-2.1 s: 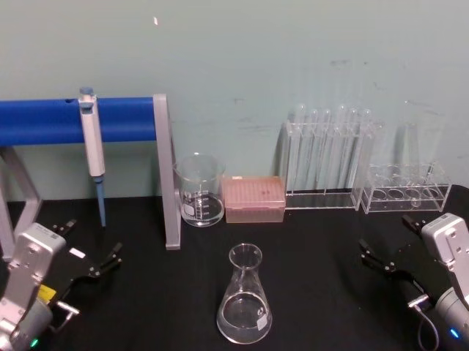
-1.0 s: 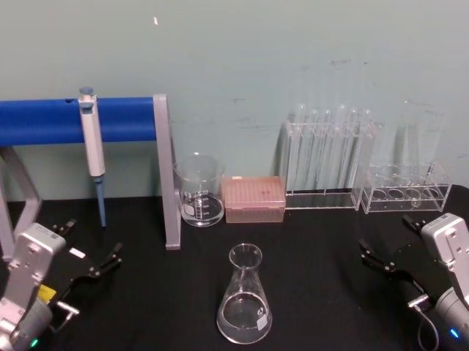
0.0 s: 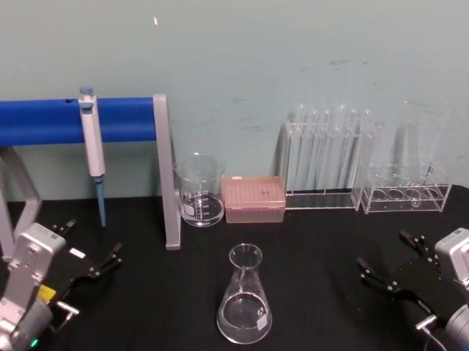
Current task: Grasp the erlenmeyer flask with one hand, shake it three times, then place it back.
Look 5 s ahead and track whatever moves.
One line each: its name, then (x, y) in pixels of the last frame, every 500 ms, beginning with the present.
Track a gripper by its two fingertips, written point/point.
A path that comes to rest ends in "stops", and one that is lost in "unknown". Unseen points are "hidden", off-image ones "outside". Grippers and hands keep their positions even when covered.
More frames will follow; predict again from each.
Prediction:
robot's right gripper: (365, 265)/(406, 239) (343, 280)/(379, 248) (305, 291)/(336, 256) (273, 293)/(300, 256) (253, 290)/(279, 253) (239, 287)/(263, 250) (232, 285)/(256, 248) stops

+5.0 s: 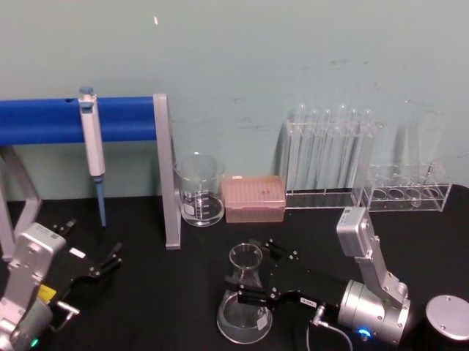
glass erlenmeyer flask: (245, 298) (245, 297) (245, 296) (243, 291) (240, 280) (239, 266) (237, 262) (224, 271) (210, 279) (220, 269) (269, 249)
robot's right gripper: (231, 283)/(254, 248) (236, 275)/(249, 255) (237, 273)/(248, 256) (237, 272)/(248, 255) (235, 255)/(247, 239) (235, 239)/(247, 222) (235, 234)/(247, 218) (221, 244)/(232, 226) (202, 256)/(213, 237) (211, 244)/(224, 226) (265, 220)/(281, 206)

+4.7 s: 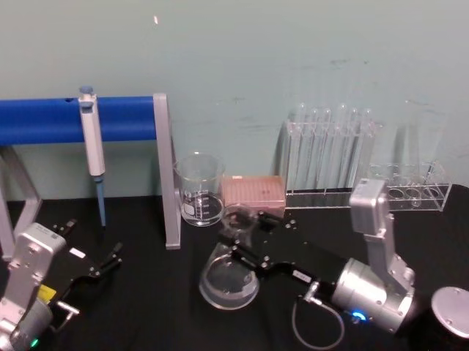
glass erlenmeyer flask: (232, 261) (295, 241) (311, 241) (284, 249) (223, 272) (199, 282) (202, 278) (250, 255) (317, 240) (333, 238) (311, 242)
robot's right gripper: (227, 236)/(241, 219) (295, 214)/(311, 201) (327, 213)/(345, 202) (282, 222)/(298, 209) (216, 246)/(229, 228) (186, 259)/(198, 239) (190, 256)/(202, 236) (240, 228)/(255, 212) (325, 210)/(343, 199) (345, 210)/(363, 200) (309, 213)/(326, 201)

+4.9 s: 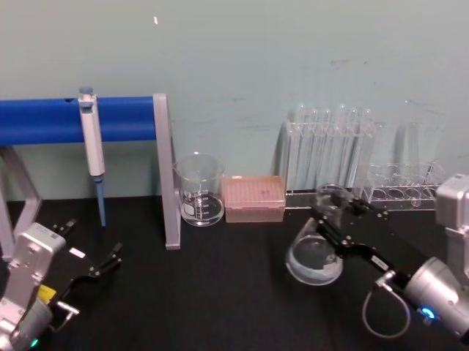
glass erlenmeyer flask: (320, 238) (273, 255) (226, 272) (224, 274) (221, 276) (223, 285) (224, 294) (225, 299) stops
robot's right gripper: (320, 212)/(337, 201) (262, 224)/(277, 210) (221, 246)/(235, 230) (217, 249)/(231, 232) (214, 250)/(227, 233) (215, 258)/(228, 242) (215, 270)/(227, 253) (215, 275)/(228, 259) stops

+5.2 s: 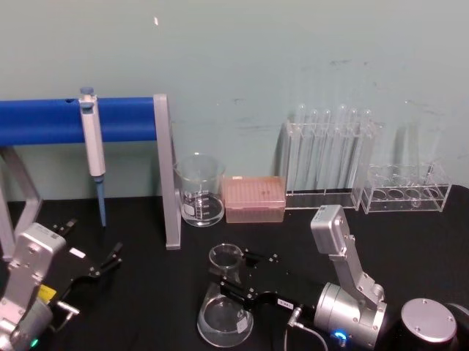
robot's right gripper: (217, 275)/(229, 259) (213, 281)/(232, 257) (210, 286)/(237, 251) (210, 285)/(237, 251) (223, 301)/(249, 266) (267, 291)/(296, 261) (301, 241)/(339, 220) (327, 239)/(368, 225) (331, 245)/(372, 234) stops

